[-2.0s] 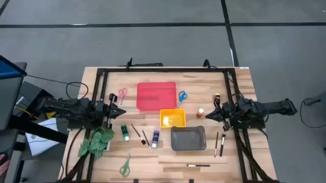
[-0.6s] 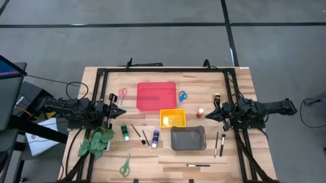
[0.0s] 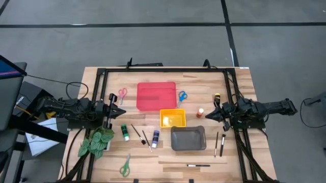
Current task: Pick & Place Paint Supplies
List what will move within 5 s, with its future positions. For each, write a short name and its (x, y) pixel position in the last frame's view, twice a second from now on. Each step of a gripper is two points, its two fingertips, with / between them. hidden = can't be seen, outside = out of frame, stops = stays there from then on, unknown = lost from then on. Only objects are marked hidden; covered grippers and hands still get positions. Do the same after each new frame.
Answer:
robot's left gripper: (126, 112)/(126, 112) (126, 112)/(126, 112) (126, 112)/(126, 112) (125, 111)/(125, 111) (118, 97)/(118, 99) (115, 80)/(120, 87) (126, 80)/(132, 87) (124, 75)/(131, 81) stops
robot's right gripper: (205, 117)/(205, 117) (205, 117)/(205, 117) (206, 114)/(206, 114) (216, 105)/(216, 105) (227, 100)/(227, 100) (213, 103)/(212, 96) (209, 87)/(215, 80) (222, 85)/(231, 83) (213, 100)/(221, 99) (212, 104)/(220, 104) (213, 107)/(221, 106)

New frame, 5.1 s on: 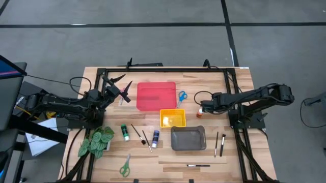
yellow paint bottle: hidden hidden hidden hidden (203, 82) (181, 89) (169, 101) (165, 104) (161, 103) stops
robot's left gripper: (126, 74)/(132, 80) (126, 74)/(132, 80) (126, 75)/(132, 80) (126, 75)/(132, 80) (131, 78)/(135, 85) (137, 89)/(139, 97) (151, 95)/(152, 107) (158, 100)/(157, 113) (157, 99)/(157, 111) (157, 99)/(157, 109) (157, 99)/(157, 104)
robot's right gripper: (213, 107)/(221, 106) (214, 106)/(222, 106) (216, 106)/(219, 105) (216, 99)/(219, 99) (203, 87)/(206, 85) (181, 96)/(183, 93) (174, 107)/(174, 104) (170, 112)/(170, 108) (167, 106)/(167, 102) stops

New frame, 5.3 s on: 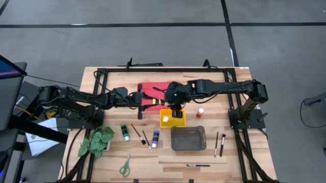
yellow paint bottle: (161, 103) (158, 89) (157, 91) (156, 91) (153, 96) (151, 95) (150, 98) (150, 98) (151, 98) (154, 90) (168, 96)
robot's left gripper: (157, 99)/(157, 104) (152, 87)/(154, 91) (152, 89)/(152, 93) (152, 89)/(152, 93) (151, 94)/(149, 98) (148, 93)/(145, 97) (148, 96)/(145, 99) (147, 96)/(144, 99) (148, 96)/(145, 100) (153, 94)/(151, 102) (154, 95)/(154, 104)
robot's right gripper: (168, 106)/(168, 100) (170, 98)/(172, 88) (170, 98)/(171, 87) (159, 99)/(159, 87) (159, 103)/(158, 92) (159, 103)/(158, 92) (158, 102)/(157, 90) (156, 100)/(156, 92) (157, 100)/(156, 95) (159, 93)/(159, 88) (175, 93)/(176, 89)

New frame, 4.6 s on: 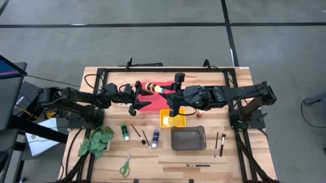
yellow paint bottle: (155, 88) (172, 98) (176, 104) (176, 108) (176, 111) hidden hidden hidden hidden hidden hidden
robot's right gripper: (160, 91)/(161, 87) (177, 97)/(178, 93) (180, 110)/(181, 106) (178, 114)/(179, 110) (177, 115)/(178, 111) (172, 114)/(173, 110) (174, 113)/(175, 110) (176, 114)/(178, 110) (178, 114)/(179, 110) (178, 115)/(179, 110) (175, 110)/(177, 104)

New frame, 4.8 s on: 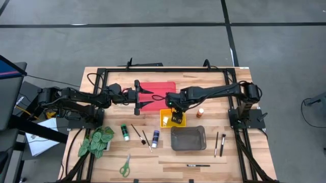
orange paint bottle: (200, 113) (200, 113) (200, 113) (200, 113) hidden hidden hidden (198, 113) (195, 115) (188, 118) (180, 120)
robot's right gripper: (175, 115)/(177, 109) (185, 105)/(189, 99) (198, 107)/(203, 102) (197, 111)/(202, 107) (198, 113)/(203, 108) (199, 113)/(204, 108) (200, 112)/(202, 110) (199, 112)/(201, 110) (194, 113)/(196, 111) (191, 114)/(193, 112) (182, 120)/(183, 116)

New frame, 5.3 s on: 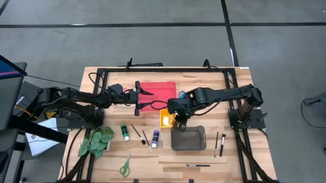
robot's right gripper: (178, 120)/(179, 116) (179, 121)/(180, 117) (181, 119)/(182, 115) (181, 119)/(182, 116) (180, 119)/(181, 116) (181, 121)/(182, 117) (181, 122)/(182, 119) (180, 122)/(182, 119) (180, 122)/(182, 118) (179, 122)/(181, 117) (184, 120)/(187, 114)

